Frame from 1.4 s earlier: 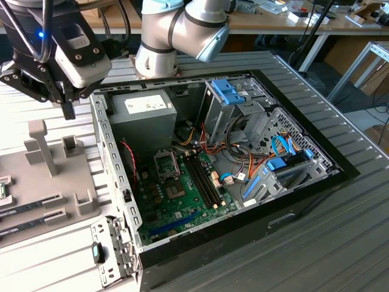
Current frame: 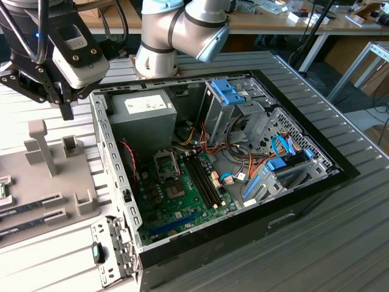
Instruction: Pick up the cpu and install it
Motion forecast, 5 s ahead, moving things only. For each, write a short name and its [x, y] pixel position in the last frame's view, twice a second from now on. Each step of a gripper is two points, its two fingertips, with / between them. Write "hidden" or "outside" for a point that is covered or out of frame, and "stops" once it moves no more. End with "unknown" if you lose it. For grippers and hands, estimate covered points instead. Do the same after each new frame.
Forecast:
gripper: [68, 115]/[68, 115] [68, 115]/[67, 115] [67, 115]/[67, 115] [67, 115]/[66, 115] [66, 116]/[66, 116] [64, 116]/[64, 116] [63, 117]/[63, 117] [63, 117]/[62, 117] [62, 117]/[62, 117] [58, 118]/[58, 119] [57, 119]/[56, 119]

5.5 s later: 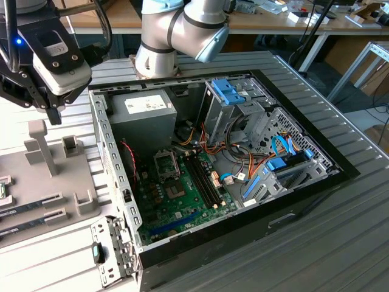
gripper: [56, 119]/[56, 119] [55, 119]/[55, 119] [54, 120]/[54, 120] [54, 120]/[53, 120] [52, 120]/[51, 120] [49, 120]/[49, 120] [48, 120]/[48, 121] [47, 121]/[47, 121] [46, 121]/[46, 121] [46, 121]/[45, 121] [43, 122]/[42, 122]

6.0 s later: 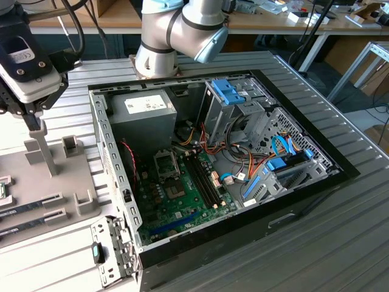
gripper: [35, 125]/[35, 125] [33, 125]/[32, 125] [28, 127]/[28, 127] [28, 127]/[27, 127] [26, 128]/[25, 128] [25, 128]/[25, 128] [24, 129]/[23, 129] [23, 129]/[22, 129] stops

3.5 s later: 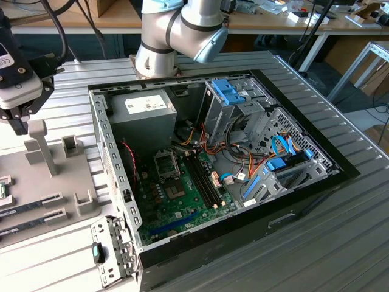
gripper: [23, 129]/[22, 129] [22, 130]/[21, 130] [21, 130]/[21, 130] [20, 130]/[20, 130] [20, 131]/[19, 131] [19, 131]/[18, 131] [18, 131]/[17, 131] [17, 131]/[16, 131] stops

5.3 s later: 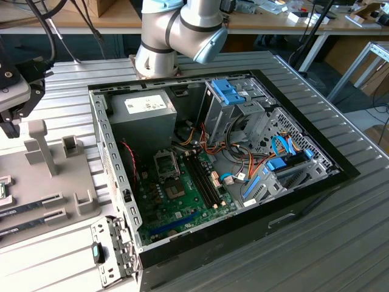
gripper: [14, 132]/[14, 132] [13, 133]/[13, 133] [12, 133]/[12, 133] [12, 133]/[11, 133] [10, 133]/[10, 133] [8, 134]/[8, 134] [7, 134]/[6, 134] [5, 135]/[5, 135] [4, 135]/[3, 135] stops

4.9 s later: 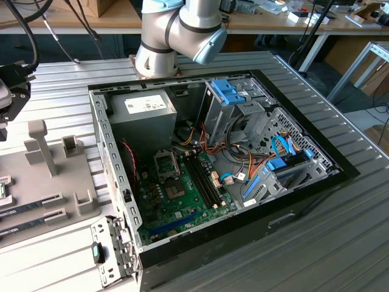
gripper: [1, 136]/[1, 136] [1, 137]/[0, 137] [1, 138]/[0, 138] [1, 139]/[0, 140] [1, 141]/[0, 141] [1, 142]/[1, 142] [1, 142]/[1, 142] [1, 143]/[1, 143] stops

